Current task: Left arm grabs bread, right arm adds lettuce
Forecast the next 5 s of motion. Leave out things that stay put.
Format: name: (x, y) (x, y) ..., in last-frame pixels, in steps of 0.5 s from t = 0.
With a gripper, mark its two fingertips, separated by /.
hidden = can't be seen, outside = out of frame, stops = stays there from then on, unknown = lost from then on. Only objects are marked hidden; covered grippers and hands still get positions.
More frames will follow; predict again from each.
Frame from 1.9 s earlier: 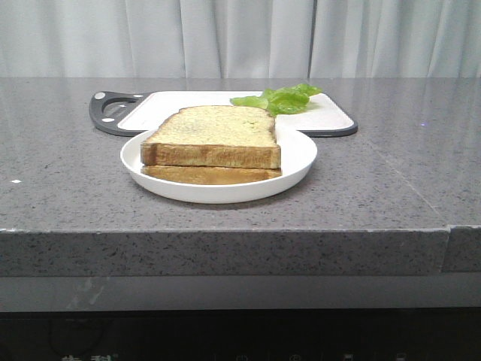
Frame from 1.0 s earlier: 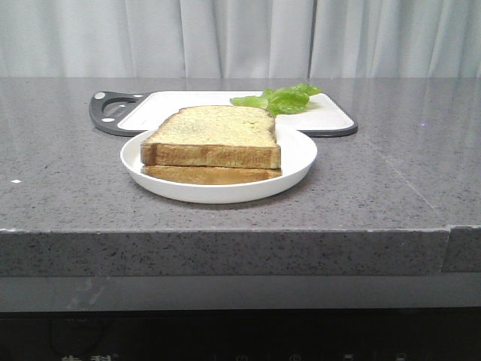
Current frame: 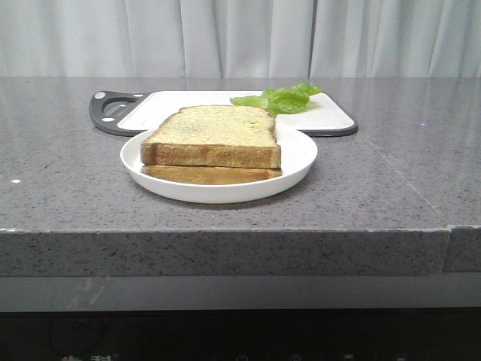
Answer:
slice of bread: (213, 137) (213, 137) (213, 137) (213, 137) (213, 137) (213, 136) (213, 136) (197, 95) (121, 49) (51, 41) (33, 45)
robot's left gripper: outside outside outside outside (113, 98)/(148, 81) (163, 141)/(195, 124) (176, 135)/(184, 131) (172, 99)/(175, 97) outside outside outside
robot's right gripper: outside outside outside outside outside outside outside outside outside outside (443, 36)/outside

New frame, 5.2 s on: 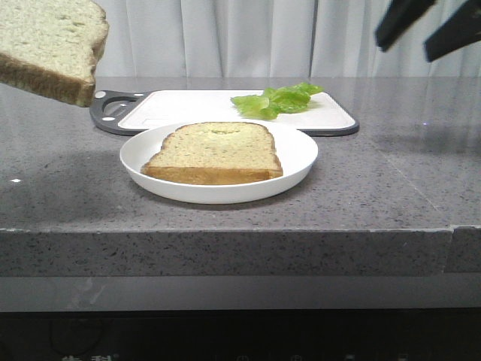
green lettuce leaf: (277, 102) (277, 102) (276, 101) (269, 100) (265, 88) (268, 34) (269, 17) (256, 41) (239, 75) (222, 109) (222, 132)
robot's right gripper: (387, 36)/(428, 51) (307, 51)/(336, 71) (289, 75)/(315, 96) (286, 78)/(306, 95) (284, 82)/(287, 85) (283, 7)/(284, 8) outside outside (227, 67)/(228, 69) (237, 78)/(261, 106) (282, 5)/(313, 27)

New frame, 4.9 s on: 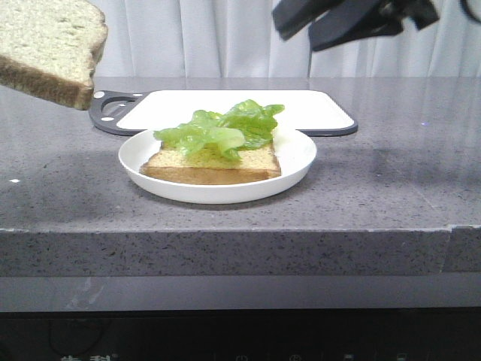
slice of bread: (33, 48) (36, 38) (154, 7) (179, 51) (204, 96) (214, 114) stops
robot's left gripper: outside outside outside (173, 76)/(175, 73) (167, 109)/(181, 89) (94, 96)/(121, 73) outside outside stops
robot's right gripper: (276, 20)/(307, 41) outside outside (464, 8)/outside (462, 6)/outside outside outside stops

